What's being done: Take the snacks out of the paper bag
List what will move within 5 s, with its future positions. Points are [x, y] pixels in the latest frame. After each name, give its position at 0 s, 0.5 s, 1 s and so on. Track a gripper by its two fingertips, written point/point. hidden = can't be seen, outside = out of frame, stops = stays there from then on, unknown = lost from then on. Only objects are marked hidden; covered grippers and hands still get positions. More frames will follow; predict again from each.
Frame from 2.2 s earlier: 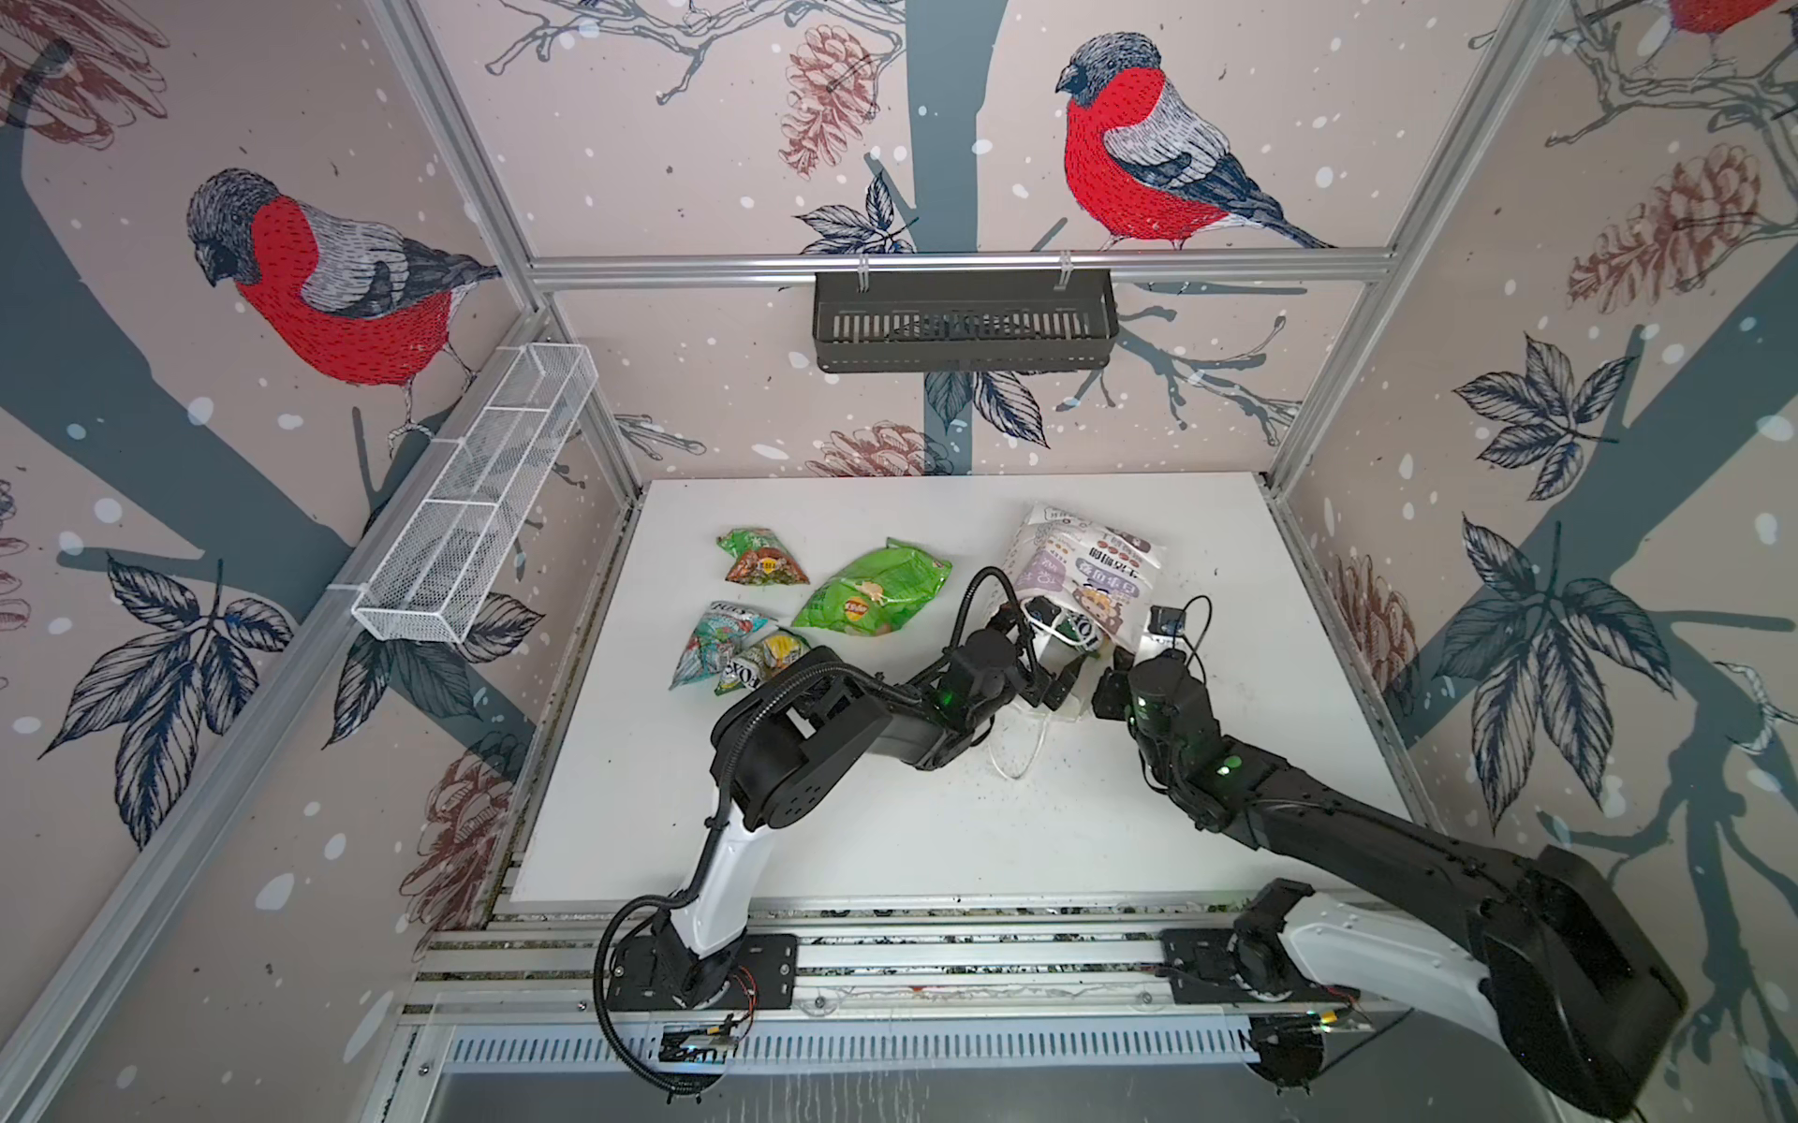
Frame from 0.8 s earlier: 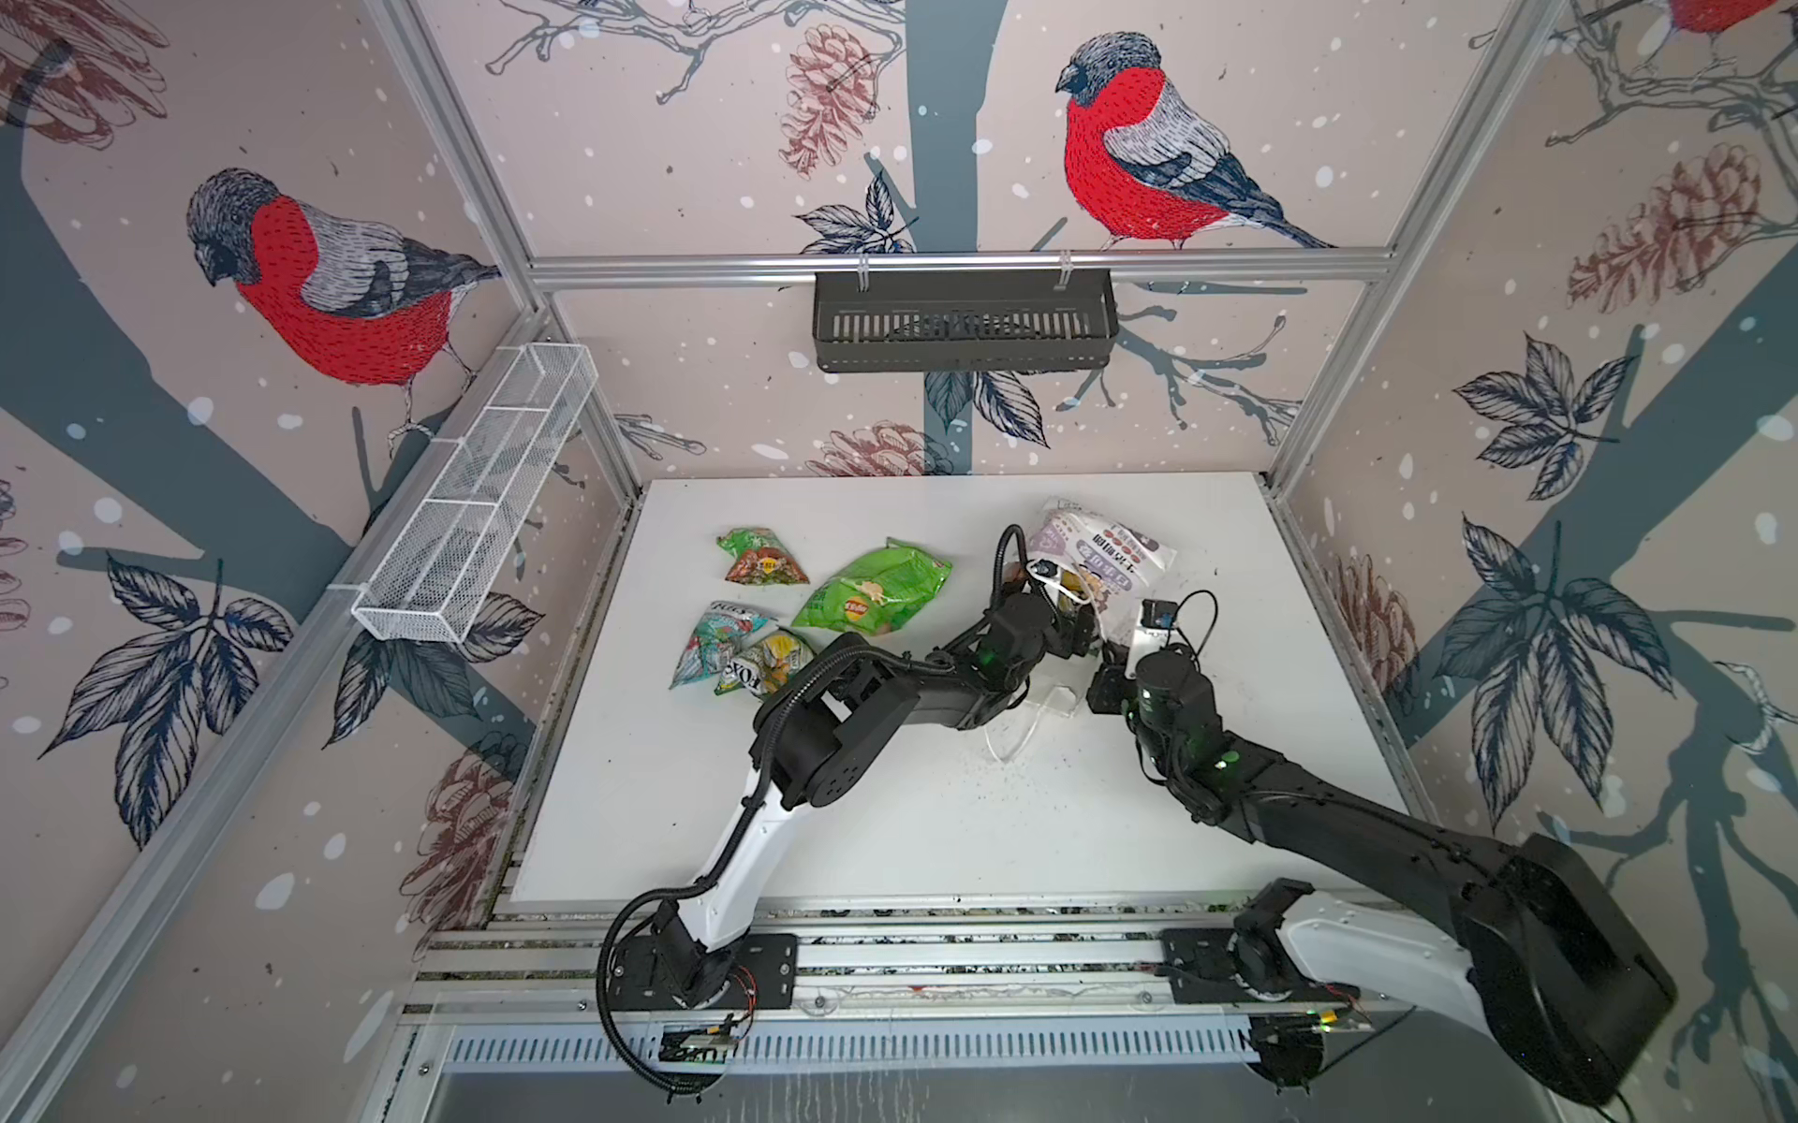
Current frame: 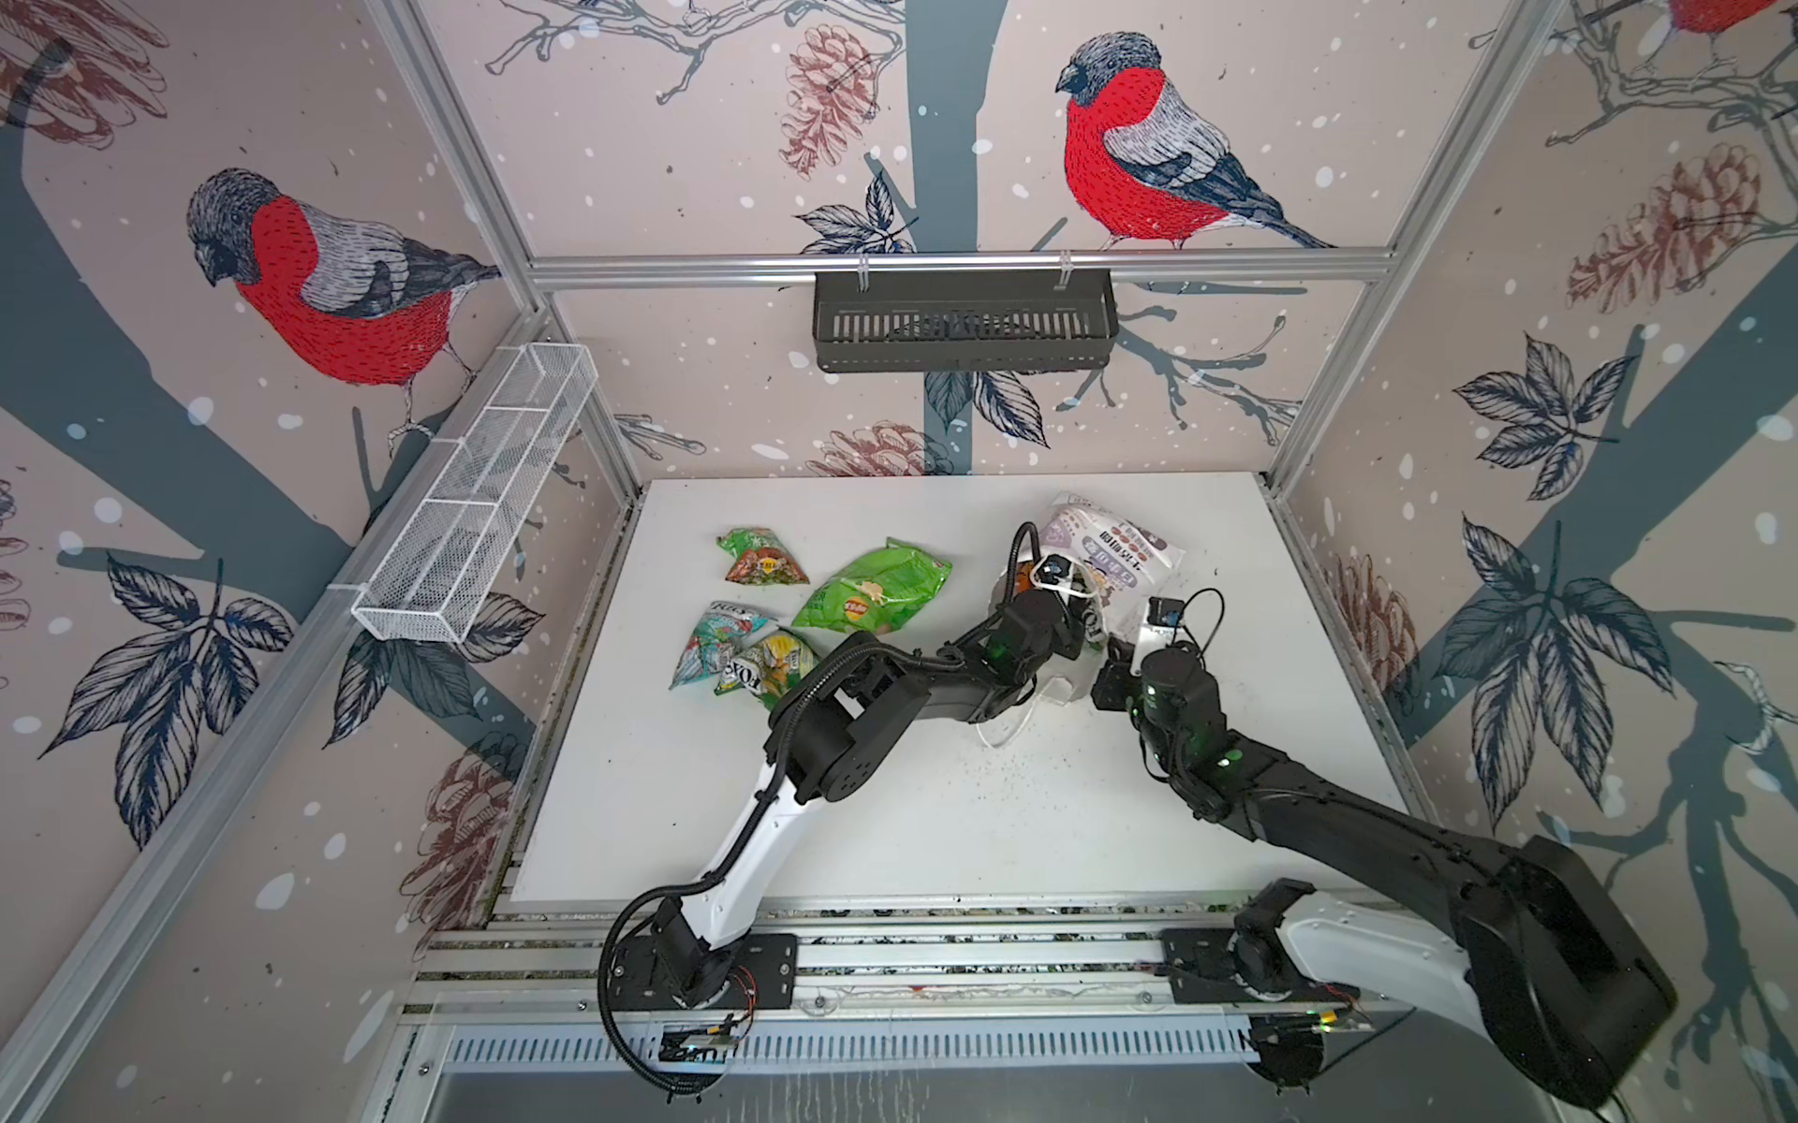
robot's left gripper: [1066, 591]/[1086, 599] [1061, 586]/[1088, 595] [1047, 574]/[1106, 587] [1074, 568]/[1078, 568] [1054, 586]/[1058, 586] [1051, 584]/[1107, 598] [1069, 599]/[1114, 607] [1098, 599]/[1110, 600] [1068, 600]/[1070, 600] [1053, 603]/[1055, 603] [1039, 613]/[1049, 613]

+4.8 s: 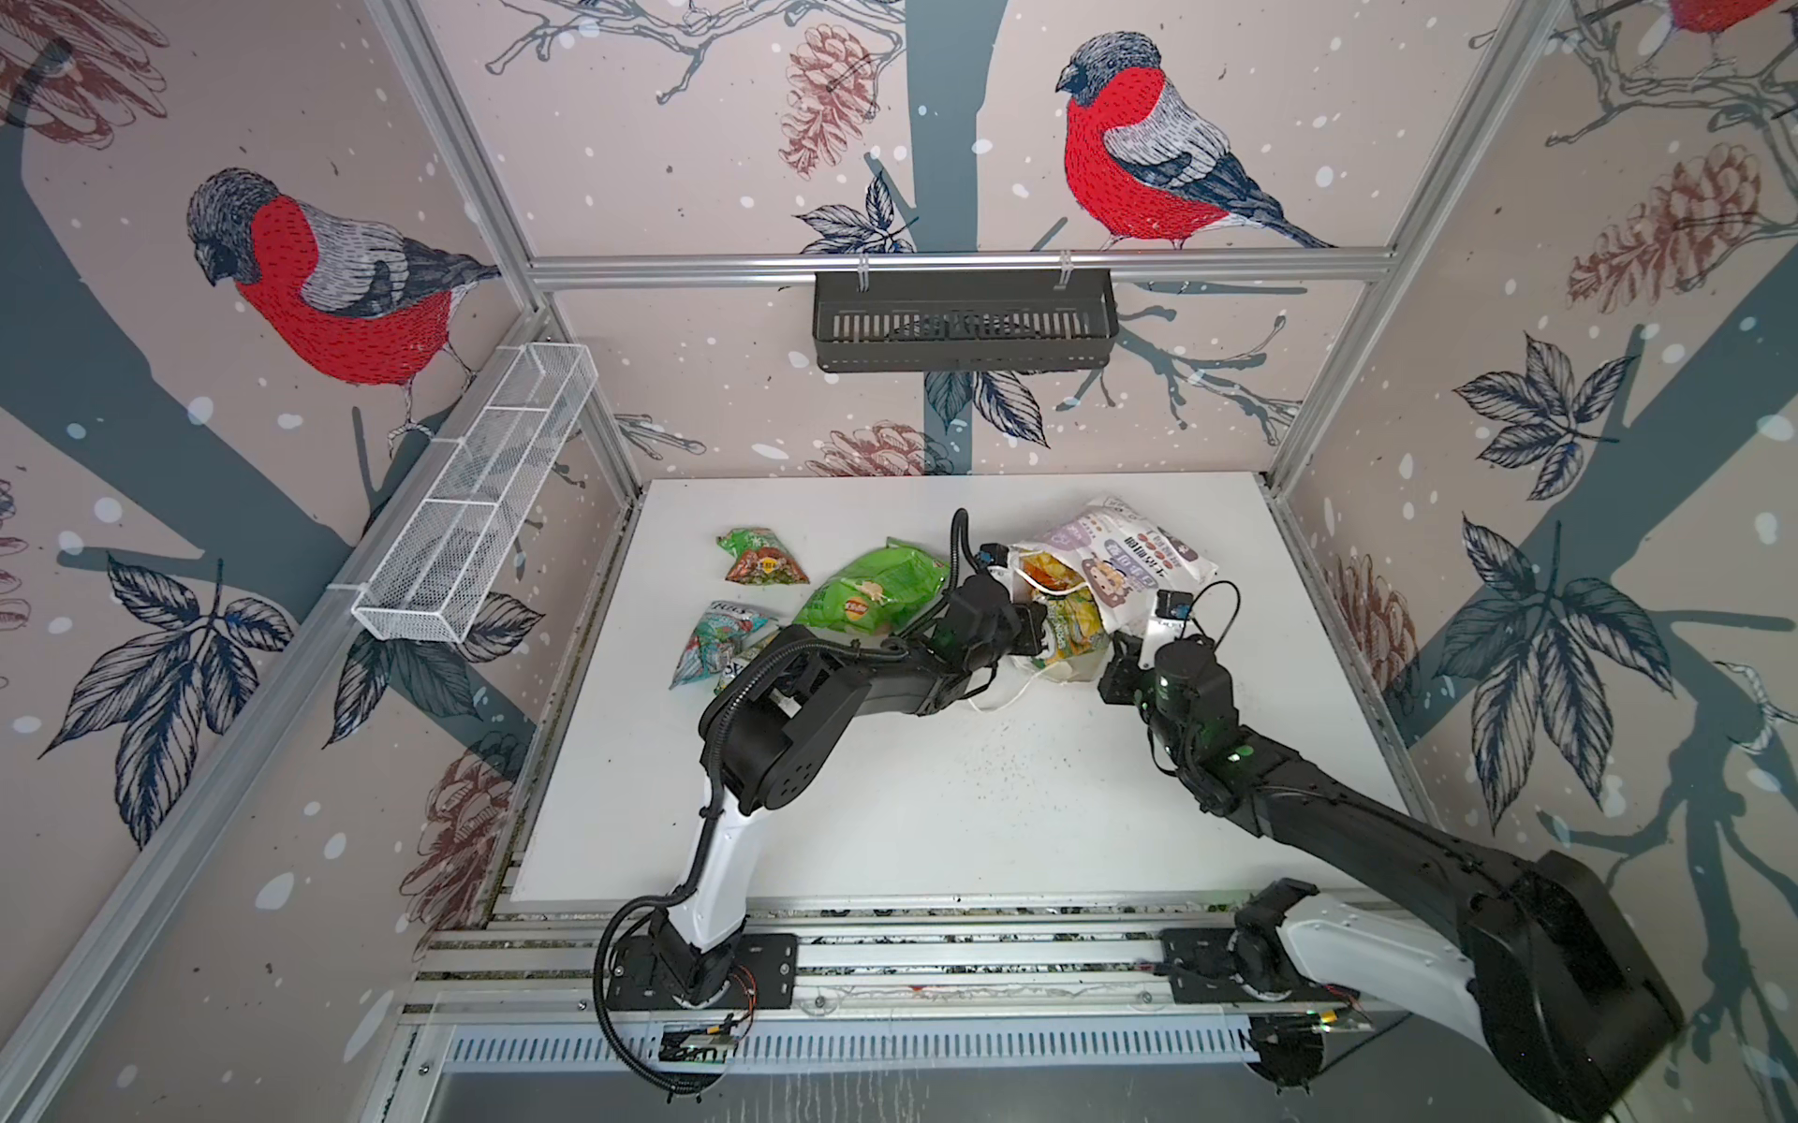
green and yellow snack packet: [1068, 626] [1068, 634] [1067, 634] [1059, 626] [1047, 616] [1040, 608] [1035, 597] [1014, 585] [921, 575] [818, 564] [810, 576]
robot's left gripper: [1045, 610]/[1047, 610] [1027, 618]/[1059, 618] [1036, 628]/[1058, 628] [1034, 630]/[1036, 630] [1027, 612]/[1029, 612] [1020, 604]/[1022, 604] [1012, 597]/[1014, 597] [994, 582]/[996, 583] [917, 578]/[919, 579] [805, 578]/[808, 577] [769, 584]/[771, 583]

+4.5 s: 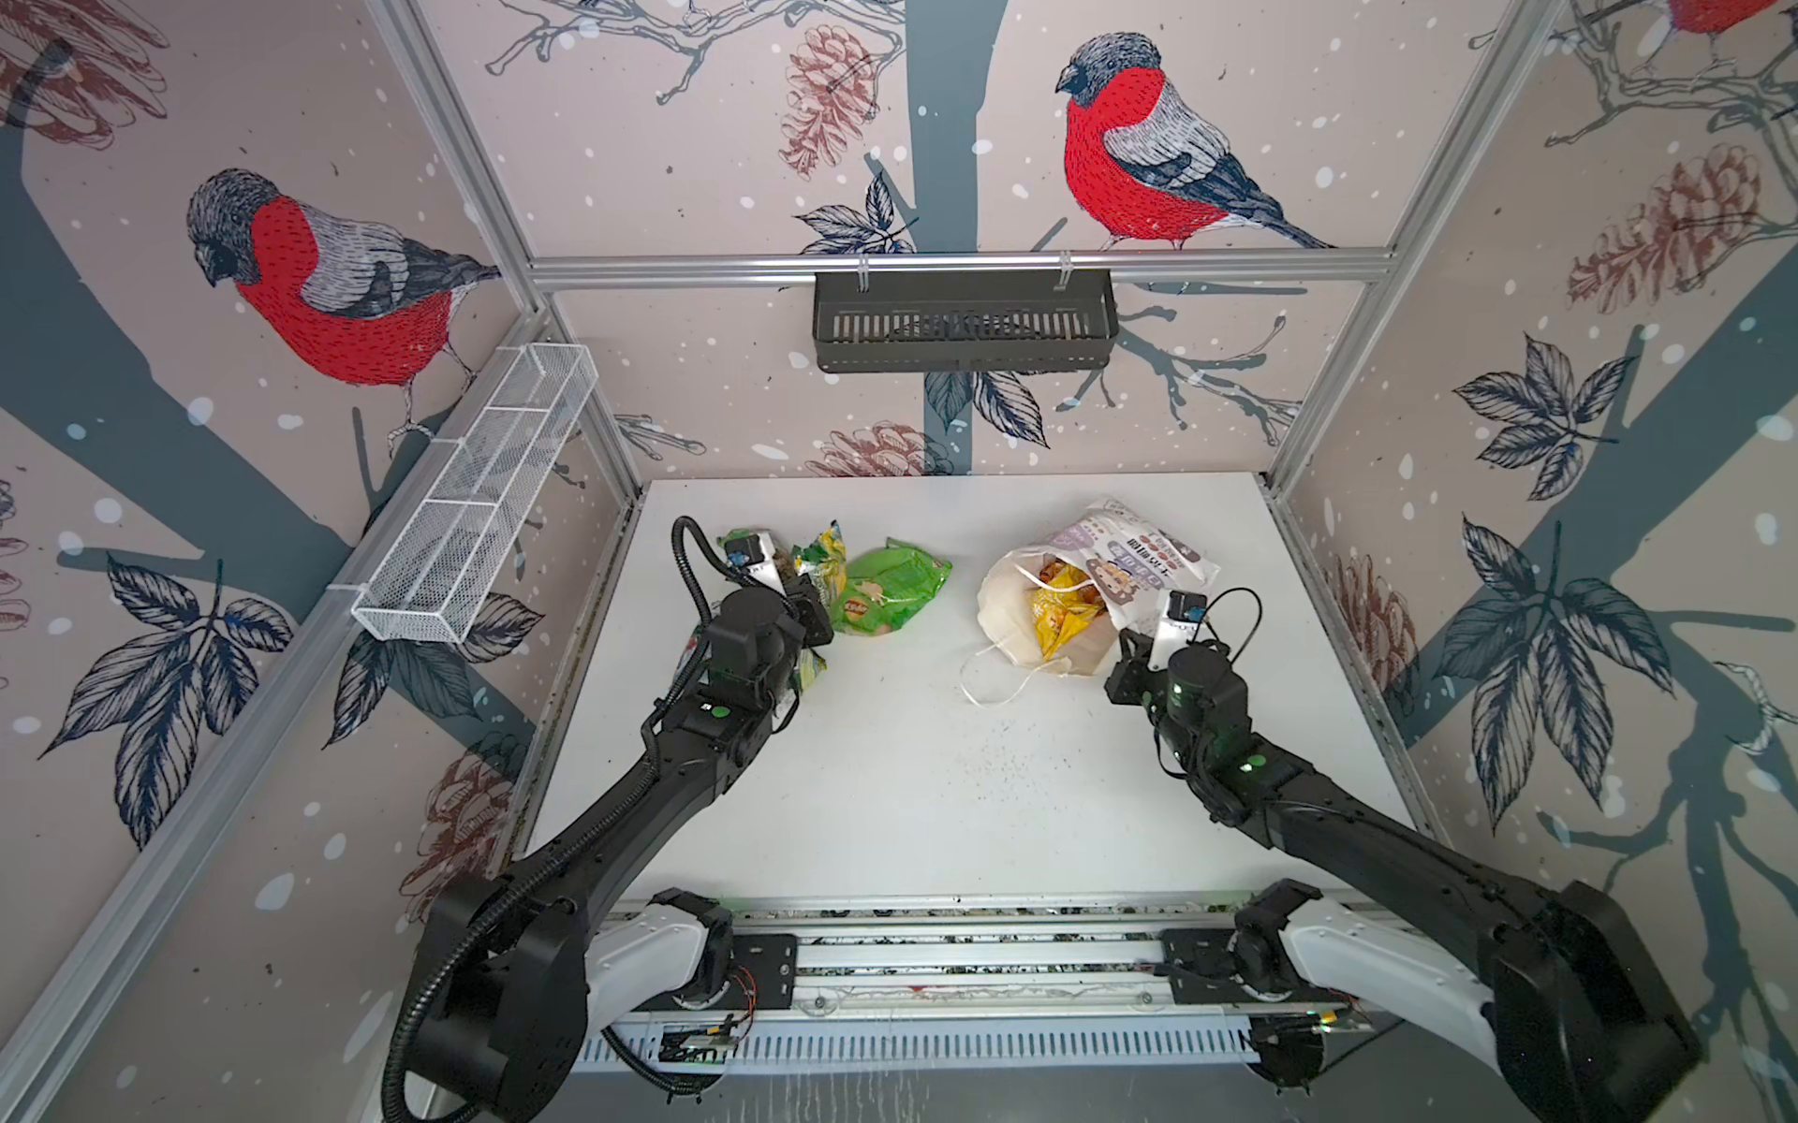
green and yellow snack packet: [818, 564] [810, 576] [802, 588] stops
robot's left gripper: [806, 578]/[808, 577] [769, 584]/[771, 583] [749, 581]/[807, 559] [803, 578]/[870, 571] [868, 631]/[936, 643] [956, 644]/[1011, 665] [1009, 648]/[1054, 665] [1037, 666]/[1074, 684] [1051, 648]/[1092, 670] [1047, 625]/[1098, 647] [1037, 597]/[1099, 619]

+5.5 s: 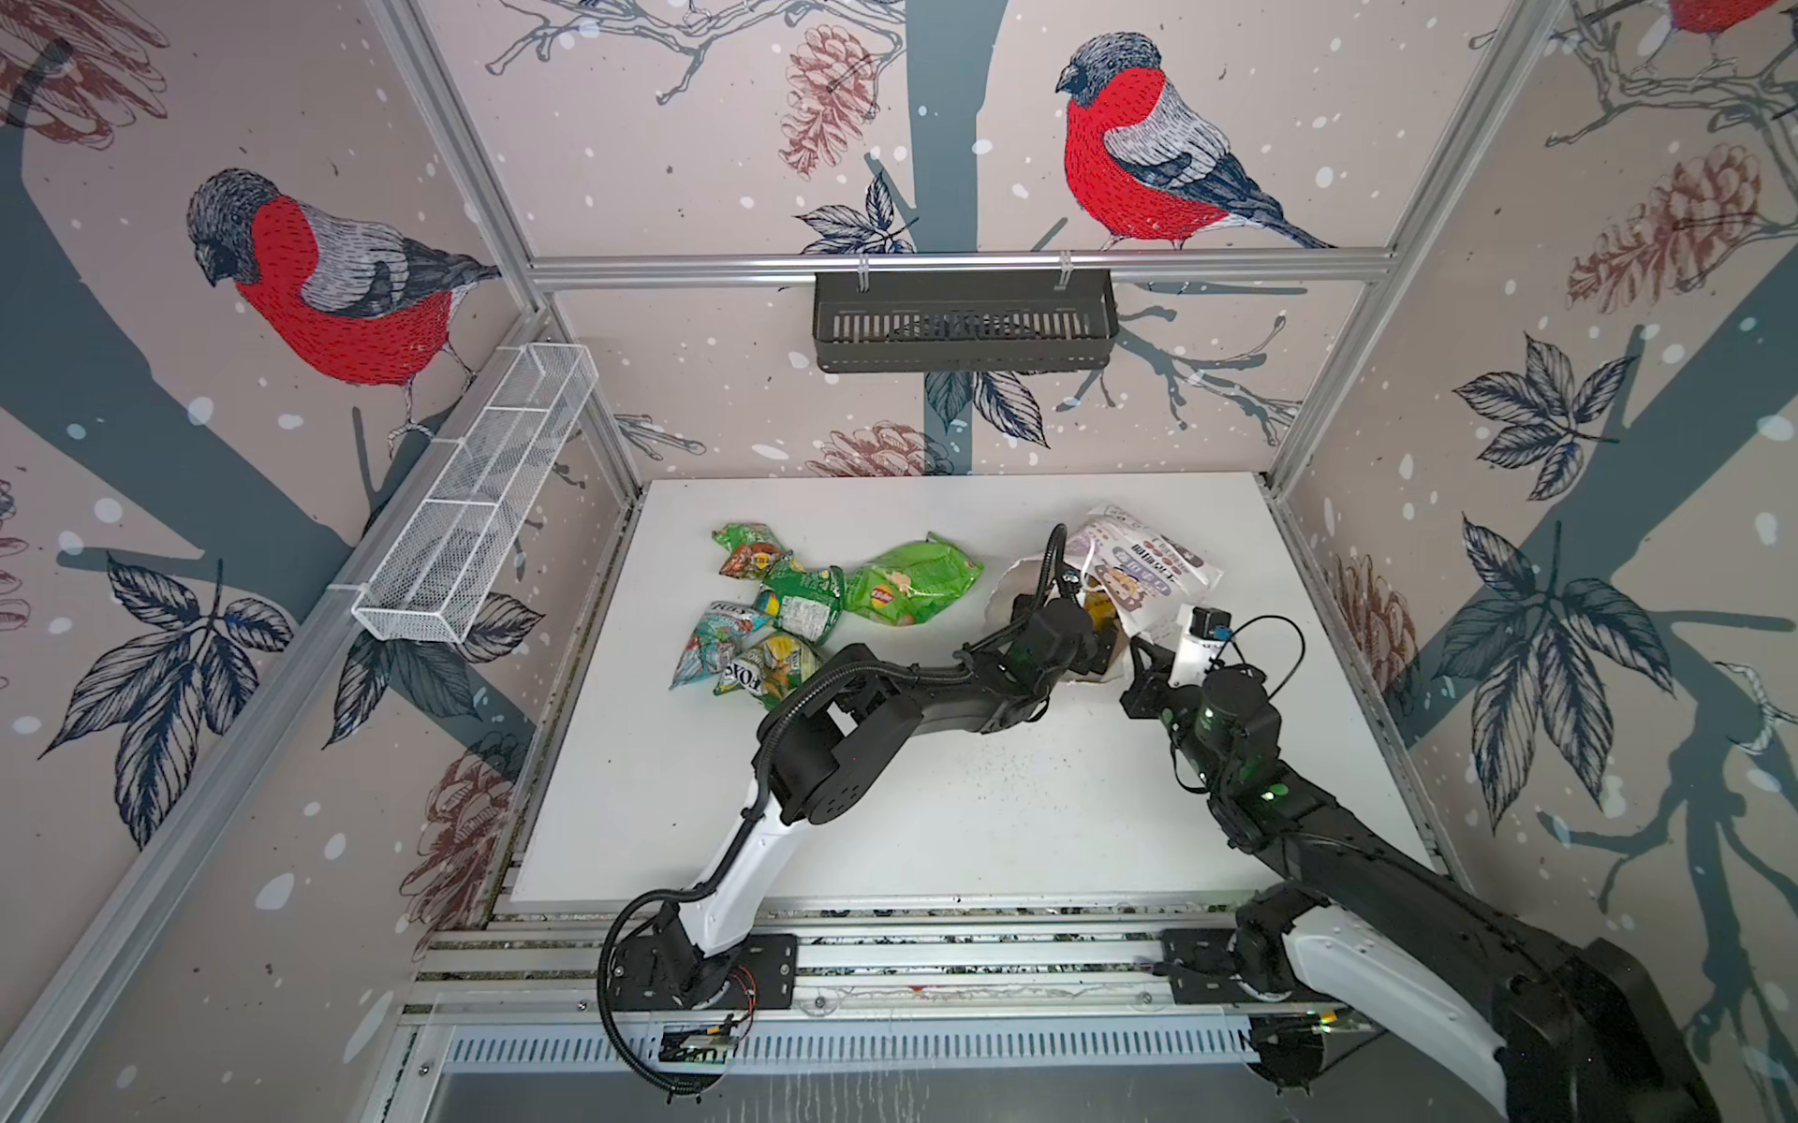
yellow snack packet: [1090, 609] [1089, 609] [1084, 610] [1080, 615] [1075, 621] [1076, 628] [1081, 638] [1087, 652] [1090, 675] [1098, 690] [1096, 699]
robot's left gripper: [1047, 598]/[1109, 620] [1043, 611]/[1086, 627] [1055, 611]/[1063, 614] [1050, 613]/[1058, 616] [1051, 632]/[1059, 635] [1047, 637]/[1054, 641] [1038, 654]/[1045, 659] [1050, 663]/[1057, 669] [1053, 694]/[1059, 700] [1065, 720]/[1070, 727] [1062, 725]/[1067, 732]
robot's right gripper: [1131, 640]/[1134, 641] [1130, 641]/[1133, 641] [1131, 640]/[1134, 640] [1131, 642]/[1133, 642] [1133, 641]/[1135, 641] [1140, 629]/[1142, 630] [1145, 597]/[1147, 597] [1140, 600]/[1142, 600] [1140, 592]/[1143, 592] [1138, 580]/[1140, 581] [1133, 560]/[1136, 561]

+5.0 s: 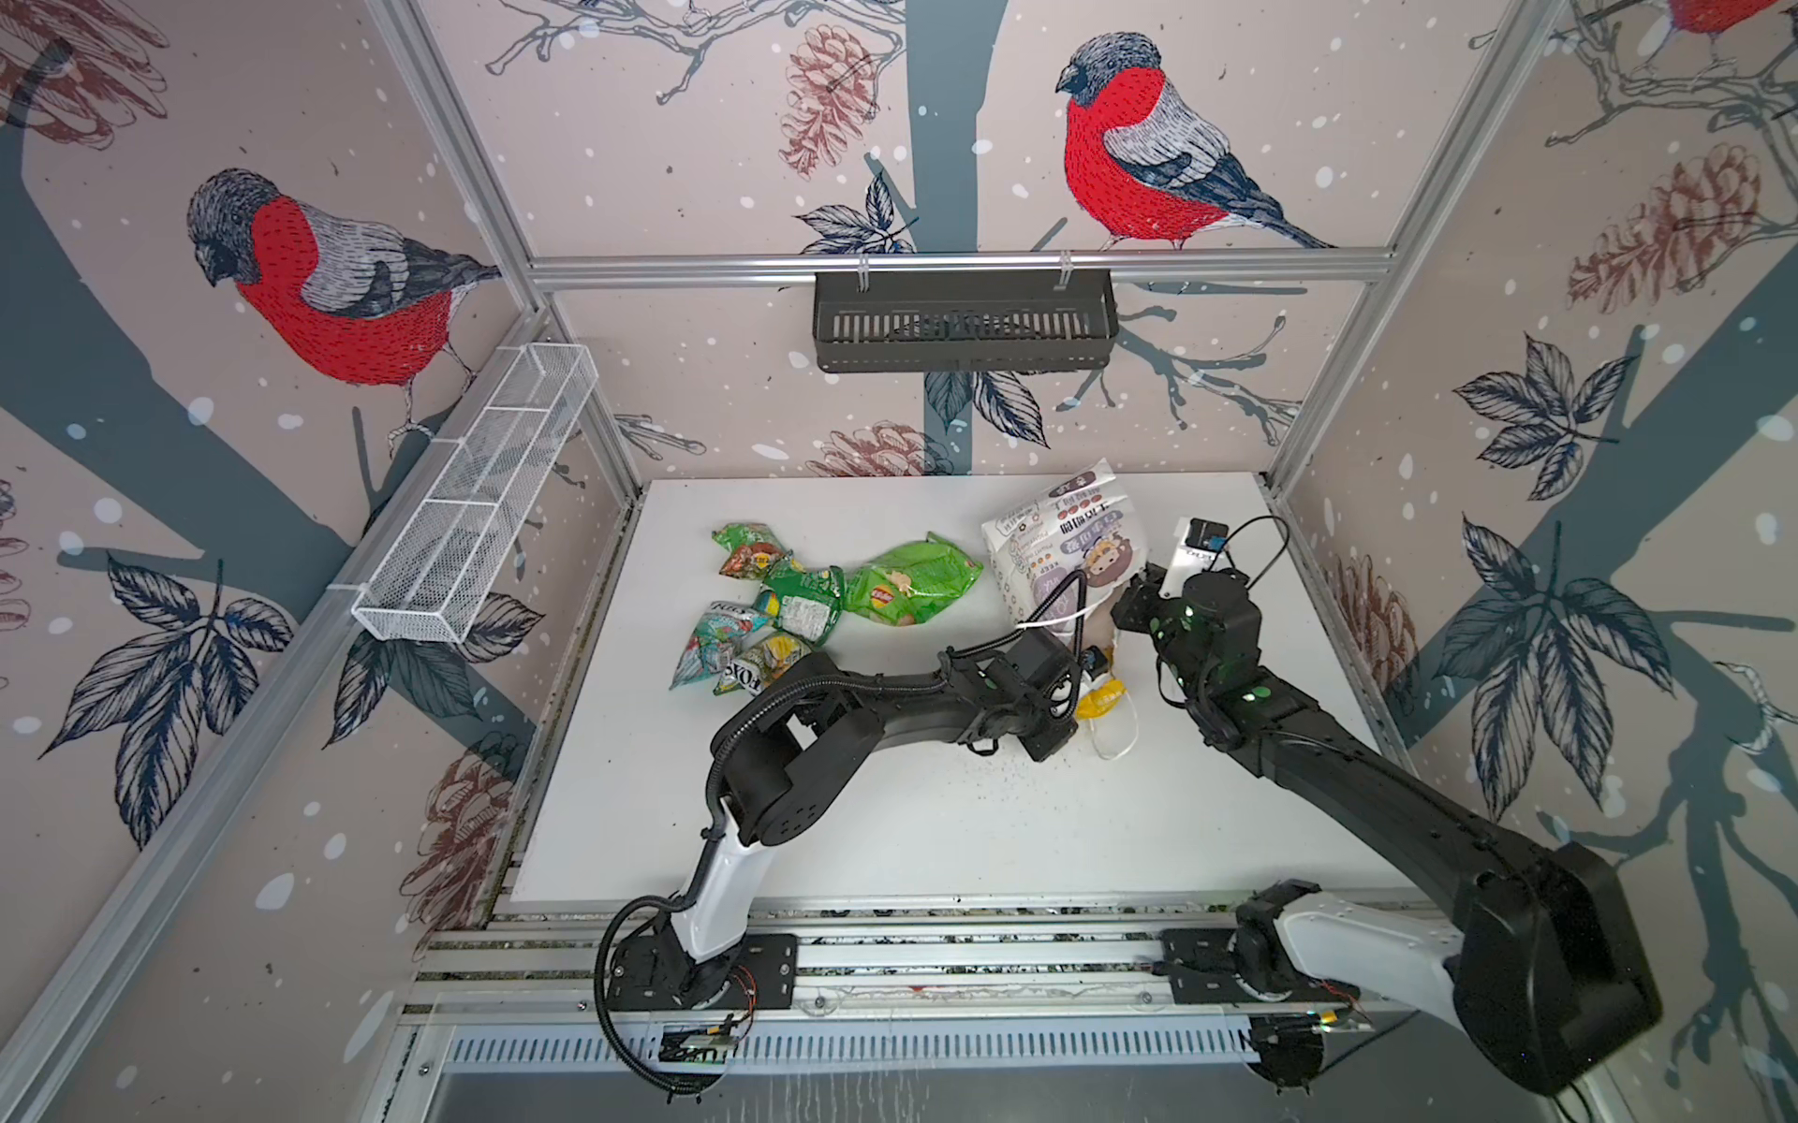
yellow snack packet: [1096, 699] [1098, 727] [1091, 737] [1063, 710] [988, 647] [914, 580] [843, 554] [825, 561] [834, 584] [833, 600] [830, 609]
robot's left gripper: [1062, 724]/[1067, 731] [1070, 754]/[1073, 761] [1062, 776]/[1064, 783] [1035, 751]/[1037, 758] [967, 688]/[972, 694] [916, 622]/[923, 626] [851, 597]/[859, 597] [833, 600]/[841, 600] [814, 601]/[857, 597] [830, 588]/[893, 589] [898, 615]/[960, 631]
robot's right gripper: [1133, 560]/[1135, 561] [1132, 551]/[1134, 552] [1126, 531]/[1128, 531] [1139, 527]/[1141, 528] [1159, 532]/[1162, 533] [1162, 552]/[1164, 552] [1168, 567]/[1170, 568] [1157, 579]/[1159, 580] [1151, 587]/[1154, 588] [1131, 596]/[1133, 596] [1114, 622]/[1116, 622]

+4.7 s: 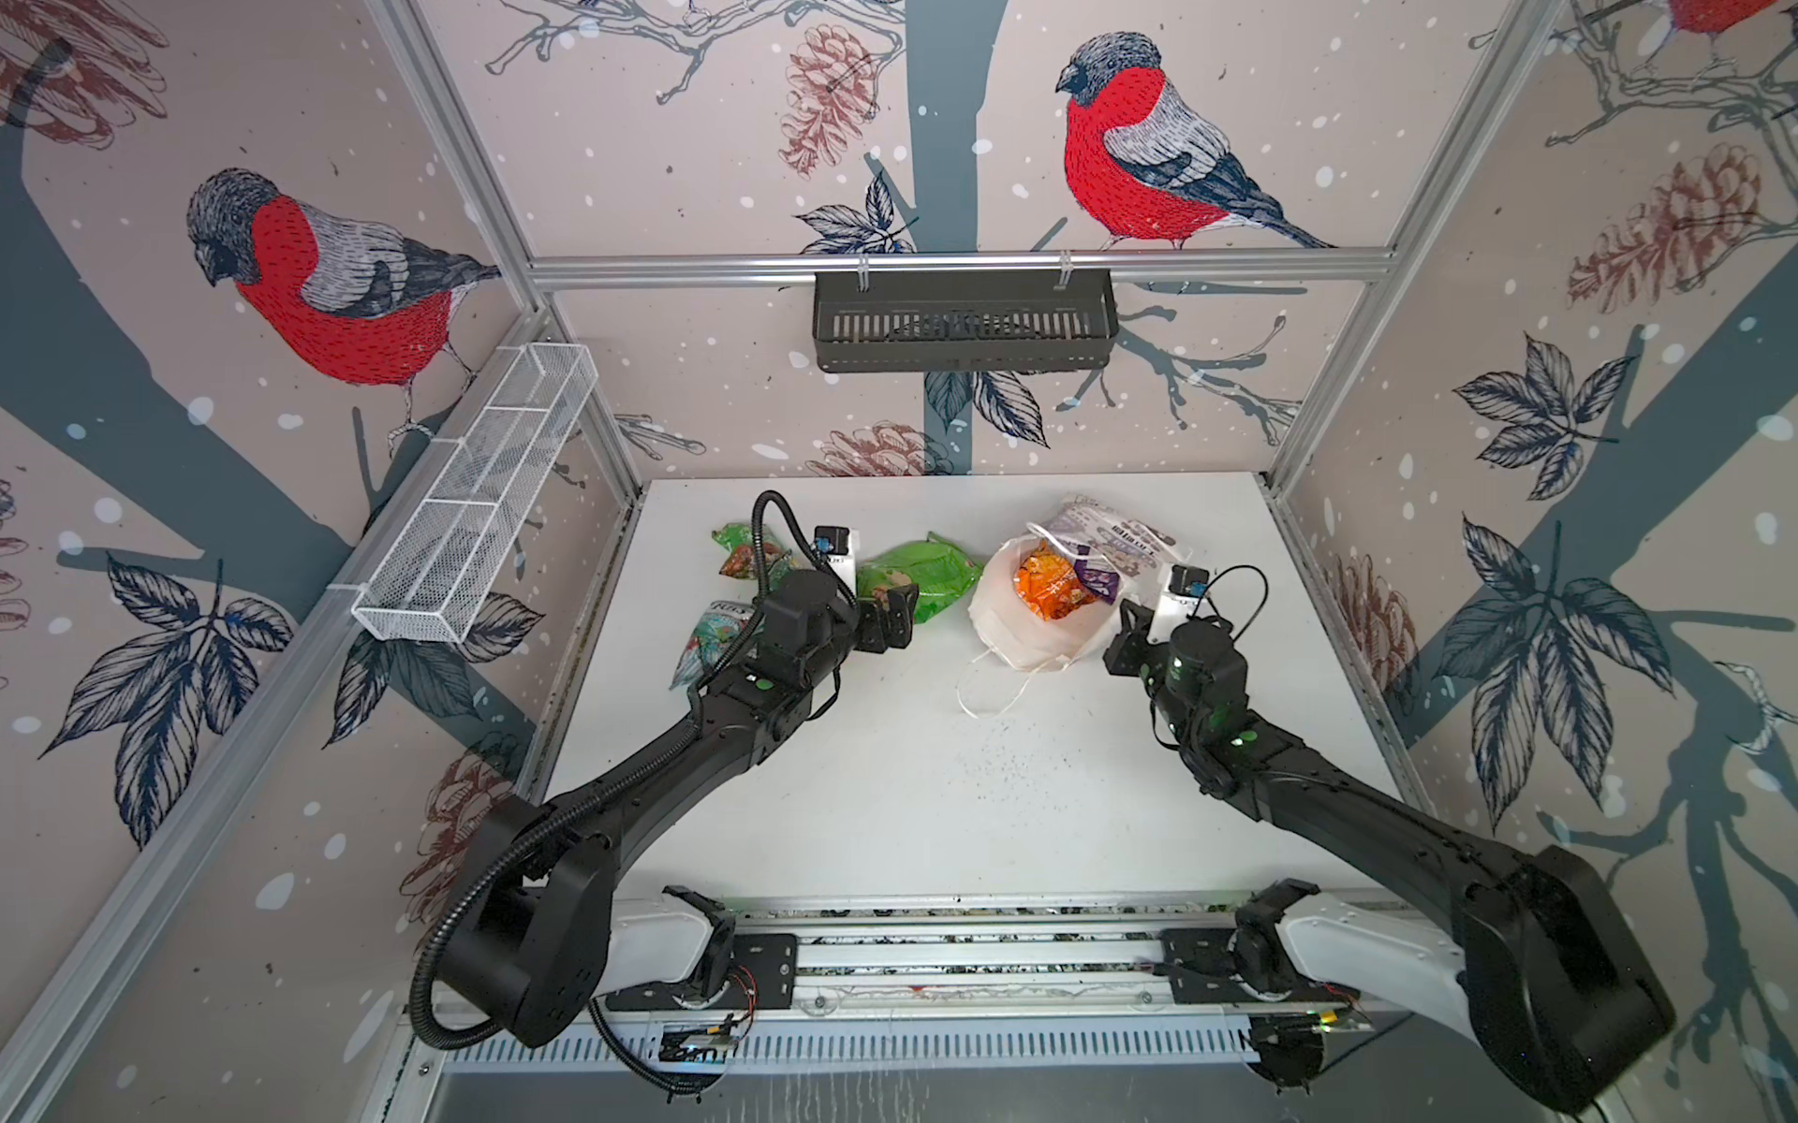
robot's left gripper: [852, 583]/[915, 588] [926, 640]/[985, 661] [972, 660]/[1028, 687] [1003, 632]/[1061, 659] [1009, 611]/[1068, 641] [1024, 605]/[1082, 631] [1021, 604]/[1080, 621] [1031, 599]/[1087, 611] [1043, 600]/[1091, 610] [1059, 602]/[1063, 603] [1056, 611]/[1058, 611]
robot's right gripper: [1122, 603]/[1124, 604] [1111, 623]/[1114, 623] [1105, 628]/[1108, 628] [1105, 635]/[1107, 635] [1103, 629]/[1105, 629] [1097, 634]/[1099, 634] stops

